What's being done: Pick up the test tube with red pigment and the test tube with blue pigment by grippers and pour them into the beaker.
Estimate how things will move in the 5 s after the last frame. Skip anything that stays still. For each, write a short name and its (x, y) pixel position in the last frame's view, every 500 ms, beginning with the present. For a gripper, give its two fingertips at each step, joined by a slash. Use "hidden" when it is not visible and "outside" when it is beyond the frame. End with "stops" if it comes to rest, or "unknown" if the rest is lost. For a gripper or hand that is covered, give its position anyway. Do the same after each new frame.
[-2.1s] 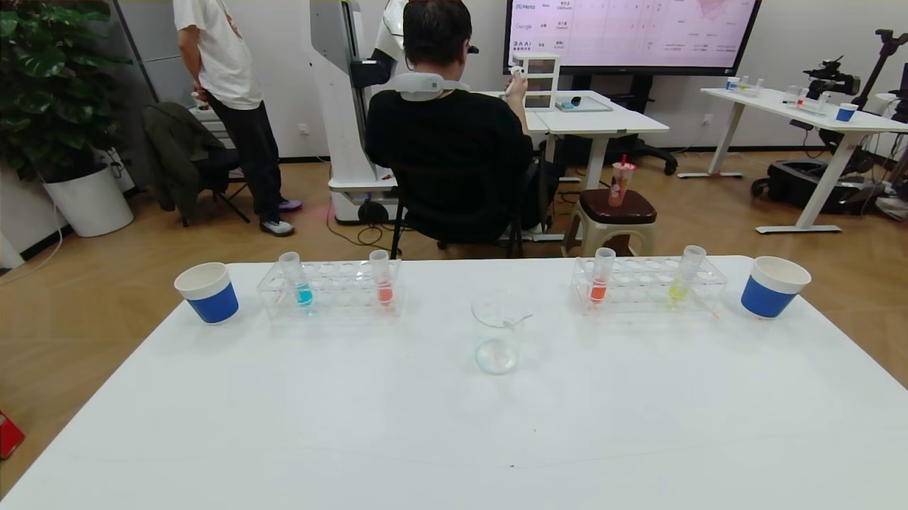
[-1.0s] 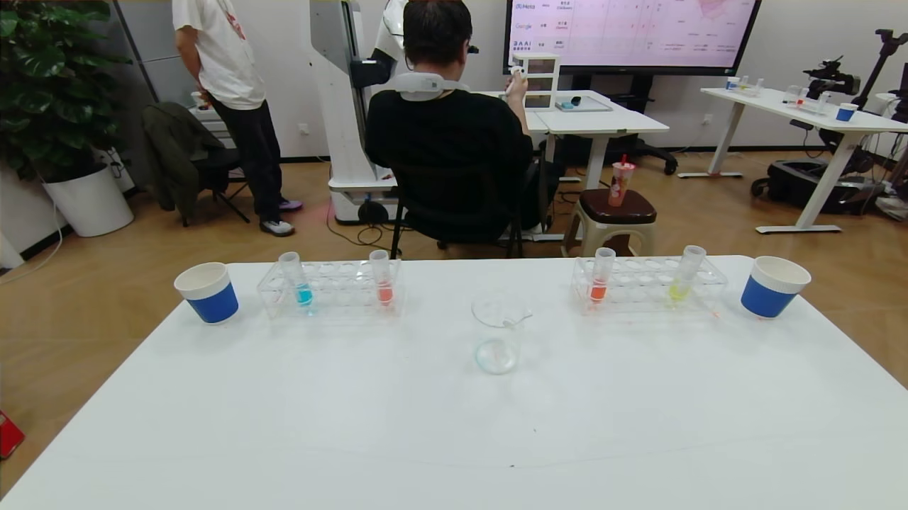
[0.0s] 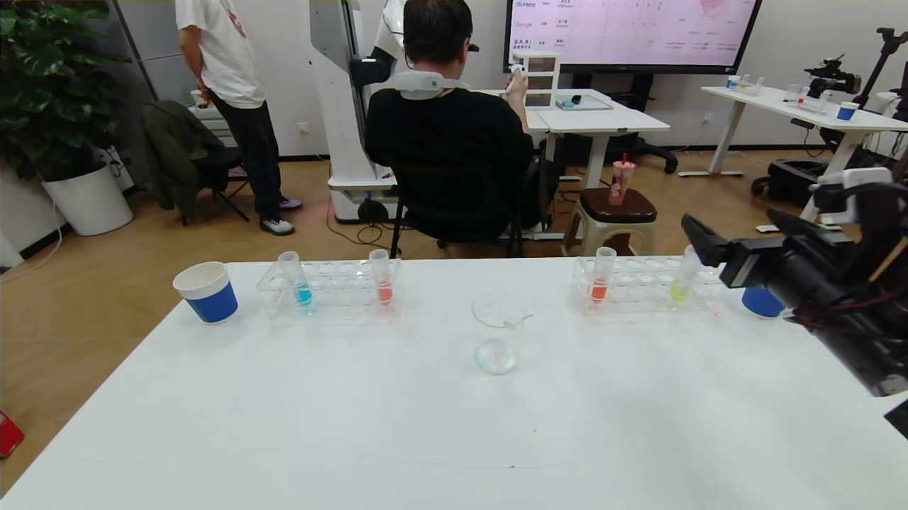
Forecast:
test tube with red pigment: (602, 278) (602, 278) (602, 278) (602, 278) (602, 278) (602, 278) (606, 266) (610, 253) (609, 238) (567, 249) (538, 238)
robot's right gripper: (686, 212)/(762, 211) (605, 237)/(667, 236) (575, 254)/(631, 252) (567, 249)/(619, 248) (569, 248)/(621, 247) (586, 246)/(603, 246) (590, 243)/(604, 243) (598, 220)/(614, 220) (602, 205)/(619, 204) (548, 222)/(562, 215) (509, 209)/(521, 197)

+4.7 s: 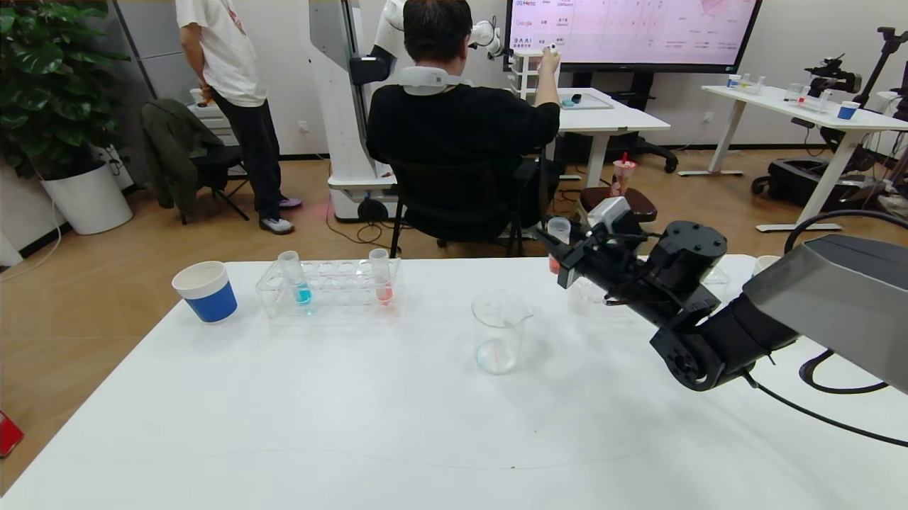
test tube with red pigment: (556, 248) (528, 233) (526, 239) (522, 241) (516, 253) (513, 260) (513, 254) (512, 249) (509, 252) (510, 245) (512, 242)
robot's right gripper: (535, 222)/(548, 213) (498, 214)/(509, 199) (495, 236)/(503, 218) (495, 233)/(502, 214) (487, 251)/(493, 233) (487, 263)/(492, 246) (488, 256)/(493, 240) (485, 252)/(490, 236) (481, 256)/(486, 241) (483, 250)/(488, 236) (486, 247)/(490, 234)

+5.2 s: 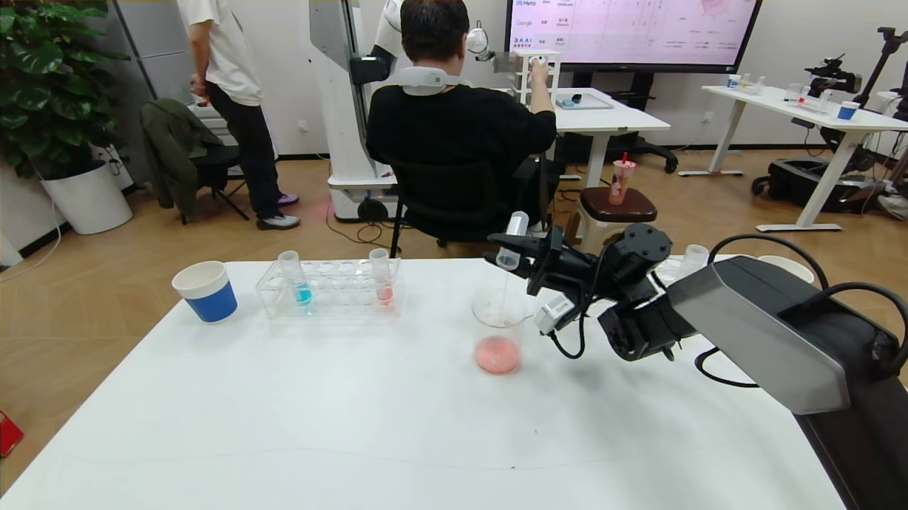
test tube with red pigment: (512, 241) (519, 216) (556, 160) (610, 171) (655, 177) (709, 180) (781, 195) (778, 222) (776, 249) (773, 272) (773, 279)
robot's right gripper: (485, 246)/(490, 234) (490, 209)/(498, 192) (539, 129)/(557, 120) (593, 130)/(610, 129) (641, 132)/(658, 133) (698, 134)/(716, 136) (779, 160)/(798, 163) (790, 188)/(807, 193) (777, 226)/(793, 230) (766, 232)/(796, 240) (751, 226)/(808, 240)

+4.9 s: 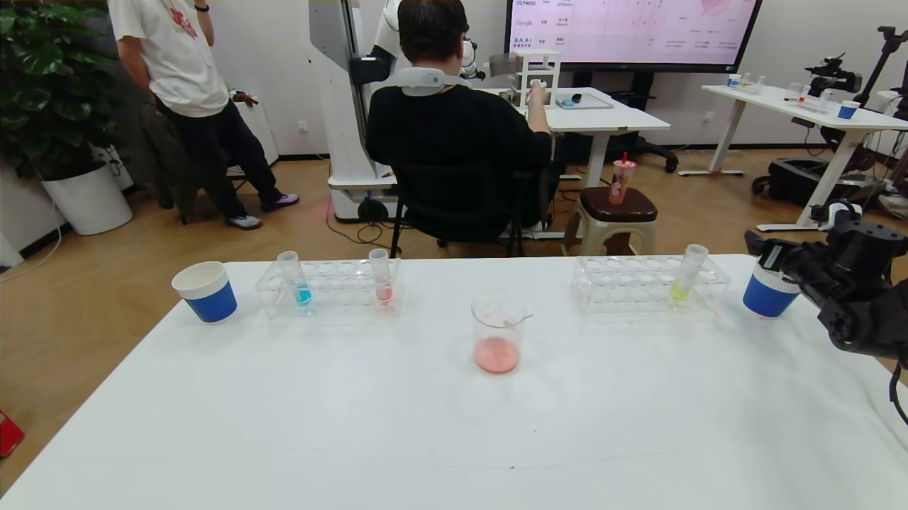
robot's right gripper: (752, 229)/(809, 243) (718, 193)/(774, 204) (696, 155)/(755, 164) (794, 80)/(873, 97) outside outside outside outside outside stops

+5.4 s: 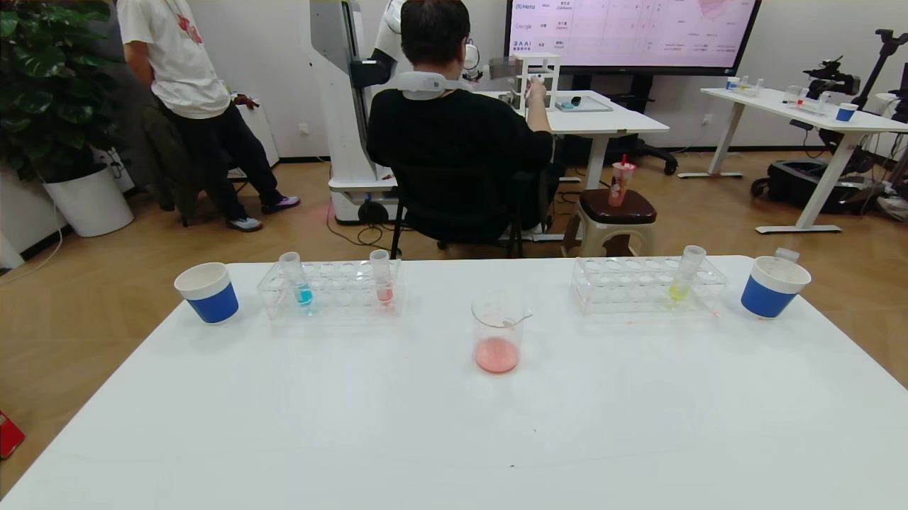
test tube with blue pigment: (298, 282) (298, 282) (298, 282) (298, 282) (298, 282) (298, 282) (297, 281) (296, 281) (295, 263) (295, 236) (363, 218)
robot's left gripper: outside (97, 217)/(191, 214) (202, 238)/(273, 234) (244, 269)/(304, 266) (265, 267)/(319, 263) (267, 264)/(321, 259) (271, 264)/(317, 258) (287, 261)/(301, 260) (280, 242)/(295, 240) (275, 210)/(291, 209) (370, 187)/(385, 192)

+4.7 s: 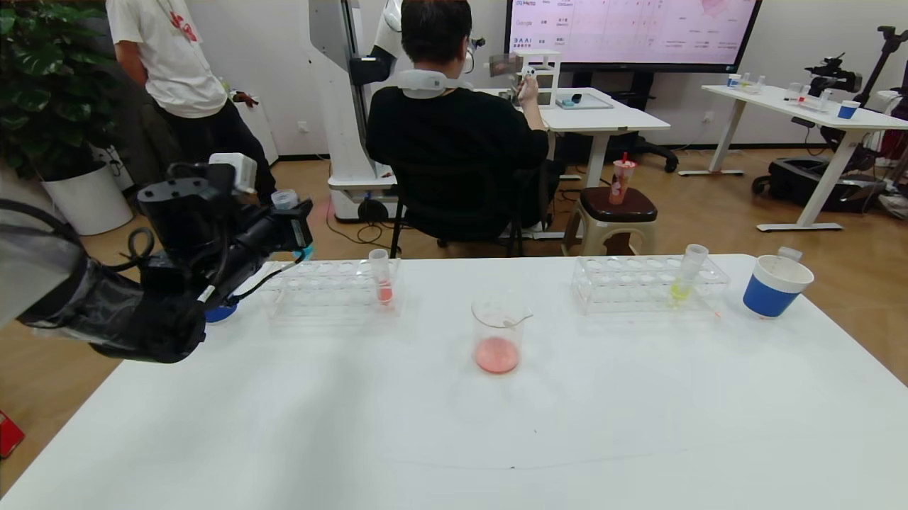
test tube with blue pigment: (295, 227) (393, 215) (431, 229) (456, 239) (475, 247) (482, 250) (480, 250) (474, 247) (475, 246) (478, 237) (481, 227)
robot's left gripper: (294, 203)/(310, 203) (404, 184)/(419, 191) (451, 204)/(462, 219) (481, 209)/(489, 227) (505, 233)/(509, 251) (512, 241)/(513, 258) (508, 244)/(508, 260) (503, 243)/(501, 257) (506, 246)/(503, 259) (509, 247)/(505, 258) (511, 228)/(510, 243)

